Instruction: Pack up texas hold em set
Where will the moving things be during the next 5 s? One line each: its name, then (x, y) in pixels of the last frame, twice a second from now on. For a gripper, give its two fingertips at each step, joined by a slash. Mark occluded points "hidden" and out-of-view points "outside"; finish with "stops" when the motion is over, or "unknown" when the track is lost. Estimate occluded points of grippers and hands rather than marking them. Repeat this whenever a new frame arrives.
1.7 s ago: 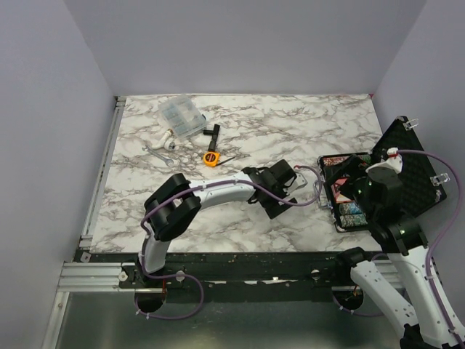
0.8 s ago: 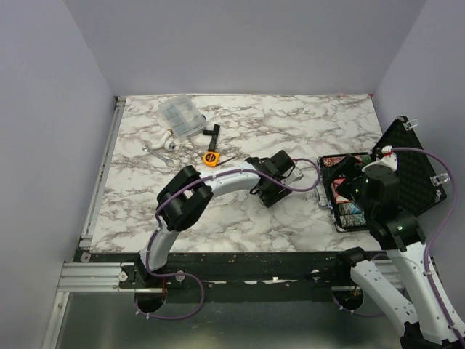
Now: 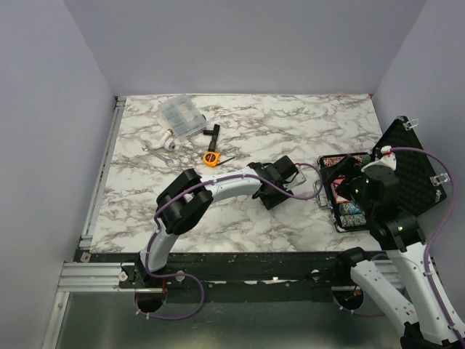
robot's left gripper: (263, 194)/(270, 206) (264, 197)/(270, 207) (265, 200)/(269, 207) (257, 199)/(262, 206) (260, 186)/(266, 192) (260, 177)/(266, 184) (261, 182)/(268, 189) (262, 185)/(268, 193) (262, 193)/(267, 201) (261, 193)/(267, 201) (255, 170)/(272, 191)
robot's right gripper: (322, 169)/(342, 180) (322, 169)/(342, 180) (334, 165)/(353, 179) (330, 167)/(349, 180) (313, 183)/(331, 197) (286, 168)/(302, 180) (269, 177)/(276, 183) (263, 186)/(266, 189) (258, 197)/(259, 198) (258, 198)/(258, 198) (261, 190)/(261, 190)

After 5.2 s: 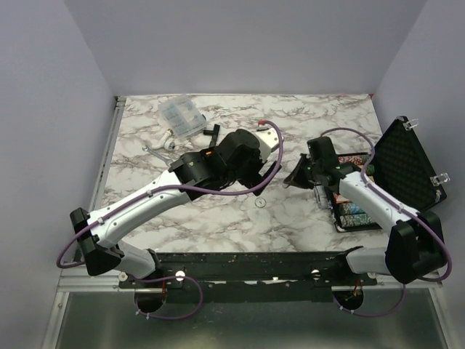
robot's left gripper: (247, 159)/(268, 180) (246, 159)/(268, 179) (243, 157)/(266, 177) (243, 157)/(266, 177) (244, 157)/(267, 178) (245, 158)/(268, 180) (244, 157)/(267, 179) (244, 157)/(267, 179) (241, 155)/(265, 176) (233, 152)/(260, 170) (233, 151)/(259, 170)
robot's right gripper: (287, 181)/(287, 181) (330, 187)/(330, 187) (338, 194)/(338, 194) (344, 197)/(344, 197) (344, 204)/(344, 204) (342, 210)/(343, 210) (340, 210)/(345, 210) (334, 203)/(345, 205) (268, 190)/(291, 194) (248, 200)/(268, 202) (251, 203)/(266, 204)

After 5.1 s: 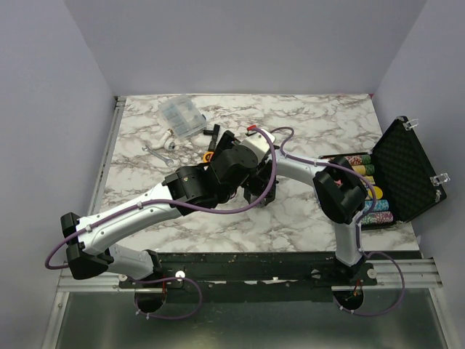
clear round dealer button: (260, 202) (260, 202) hidden hidden hidden hidden hidden hidden hidden hidden (281, 191)
robot's left gripper: (233, 151)/(259, 170) (233, 151)/(259, 170) (233, 151)/(259, 170) (233, 151)/(259, 170) (242, 158)/(267, 178) (251, 165)/(268, 175) (250, 165)/(262, 169) (257, 166)/(263, 168) (259, 163)/(261, 164) (260, 166)/(260, 166) (280, 186)/(280, 187)
robot's right gripper: (251, 203)/(265, 204) (253, 203)/(262, 203) (255, 202)/(263, 203) (266, 202)/(275, 205) (273, 184)/(280, 190) (266, 173)/(269, 179) (262, 163)/(264, 170) (260, 160)/(262, 167) (259, 158)/(261, 165) (262, 163)/(269, 174) (281, 176)/(291, 171)

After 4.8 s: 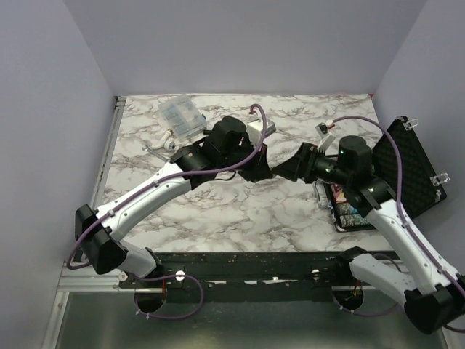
clear round dealer button: hidden (281, 192) (281, 193) (281, 195) (283, 189) (322, 178) hidden hidden hidden hidden hidden
robot's left gripper: (272, 175)/(272, 175) (280, 194)/(280, 195) (280, 196)/(280, 196) (281, 199)/(281, 199) (279, 190)/(283, 205) (239, 153)/(264, 167) (223, 145)/(251, 158) (231, 152)/(259, 170) (230, 152)/(258, 170) stops
robot's right gripper: (273, 170)/(284, 171) (280, 191)/(281, 187) (280, 195)/(280, 192) (282, 197)/(282, 194) (286, 188)/(286, 188) (325, 173)/(325, 173) (334, 192)/(334, 192) (335, 203)/(335, 203) (337, 203)/(338, 203) stops

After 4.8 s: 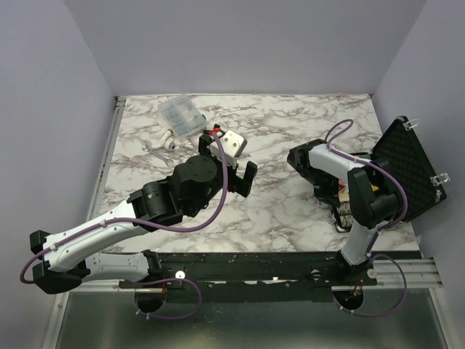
black poker set case: (382, 179) (382, 179) (382, 179) (382, 179) (382, 179) (382, 179) (380, 179) (372, 180) (359, 186) (354, 190) (354, 190)
robot's right gripper: (338, 206)/(339, 206) (335, 203)/(345, 204) (346, 161)/(369, 171) (389, 136)/(415, 146) (406, 139)/(432, 151) (404, 150)/(429, 163) (397, 149)/(422, 164) (380, 140)/(404, 156) (327, 161)/(347, 173) (340, 190)/(347, 196) (338, 201)/(340, 204)

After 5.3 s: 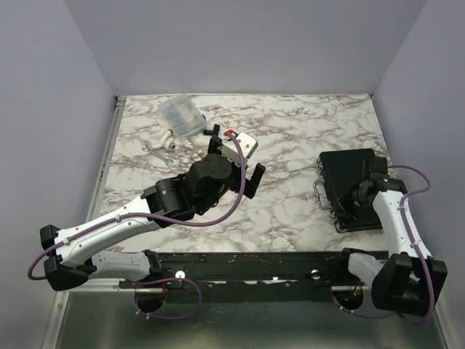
black poker set case: (354, 190) (354, 190) (357, 189) (363, 188) stops
robot's right gripper: (333, 210)/(335, 213) (321, 221)/(324, 223) (326, 221)/(328, 223) (337, 213)/(337, 214) (323, 150)/(330, 157) (323, 166)/(324, 167) (320, 169)/(321, 170) (316, 167)/(323, 171) (312, 169)/(327, 172) (311, 166)/(312, 166) (322, 172)/(322, 172)

